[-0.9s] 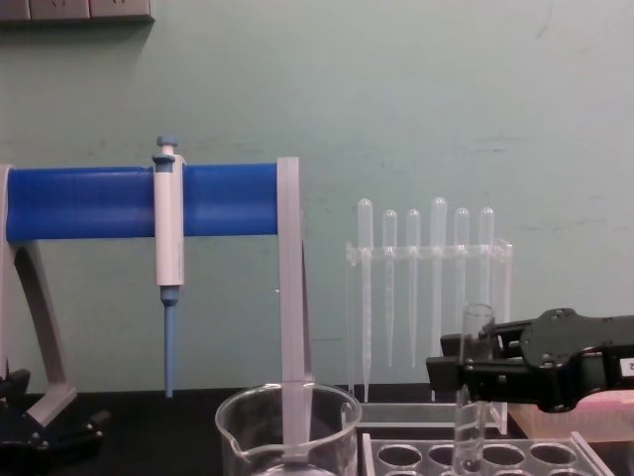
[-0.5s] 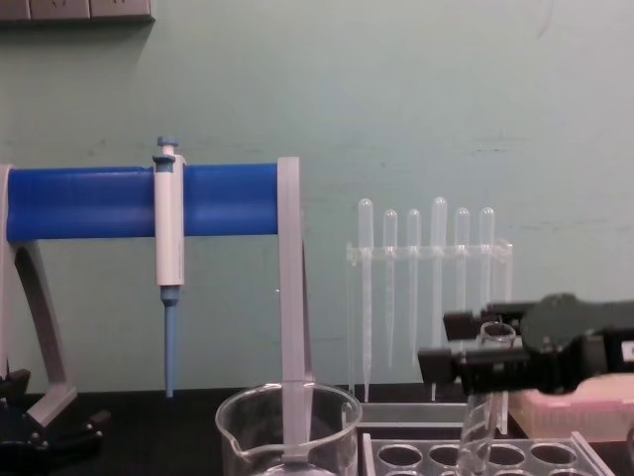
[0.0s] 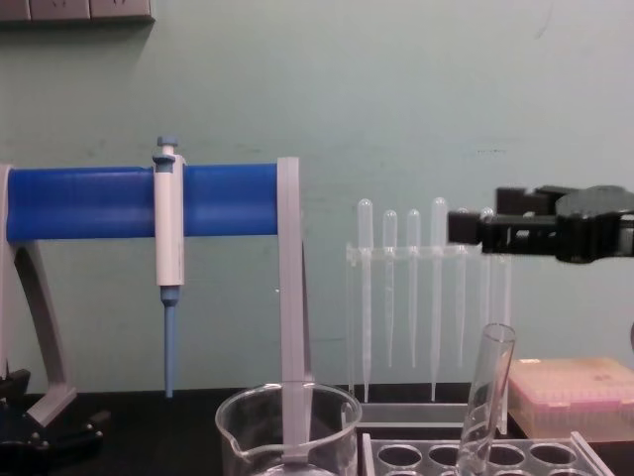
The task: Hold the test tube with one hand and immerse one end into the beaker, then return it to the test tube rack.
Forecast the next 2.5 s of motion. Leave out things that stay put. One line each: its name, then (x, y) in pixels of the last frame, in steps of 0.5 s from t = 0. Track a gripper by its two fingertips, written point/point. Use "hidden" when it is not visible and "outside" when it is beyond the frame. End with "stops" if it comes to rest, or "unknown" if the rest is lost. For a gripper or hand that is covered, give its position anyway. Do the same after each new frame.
robot's right gripper: (454, 232)/(501, 202) (535, 268)/(605, 249) (545, 298)/(619, 278) stops

